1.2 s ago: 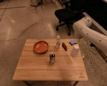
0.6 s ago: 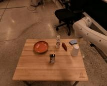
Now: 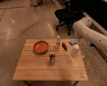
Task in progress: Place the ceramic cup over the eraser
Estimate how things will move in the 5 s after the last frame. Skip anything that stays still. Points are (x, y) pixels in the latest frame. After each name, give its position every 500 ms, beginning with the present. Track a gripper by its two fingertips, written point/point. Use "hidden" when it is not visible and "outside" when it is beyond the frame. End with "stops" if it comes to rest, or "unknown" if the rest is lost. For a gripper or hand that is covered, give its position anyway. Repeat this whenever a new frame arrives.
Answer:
robot's right gripper: (78, 43)/(75, 35) (78, 43)/(75, 35) (78, 43)/(75, 35) (77, 47)/(75, 39) (76, 48)/(74, 41) (76, 48)/(74, 41) (77, 50)/(76, 44) (76, 50)/(75, 44) (75, 51)/(74, 45) (75, 51)/(74, 45) (74, 50)/(74, 48)

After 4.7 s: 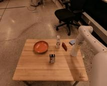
white ceramic cup: (74, 51) (74, 51) (74, 51) (74, 45) (72, 43) (68, 48) (61, 52) (57, 54) (53, 55) (53, 56) (52, 58)
robot's right gripper: (74, 51)/(74, 46) (74, 49)/(74, 48) (74, 47)/(74, 46) (74, 40)/(74, 39) (71, 42)/(71, 41) (67, 47)/(66, 46) (61, 50)/(60, 50) (56, 51)/(55, 50) (54, 52)/(53, 52) (55, 56)/(49, 52) (56, 58)/(46, 53)

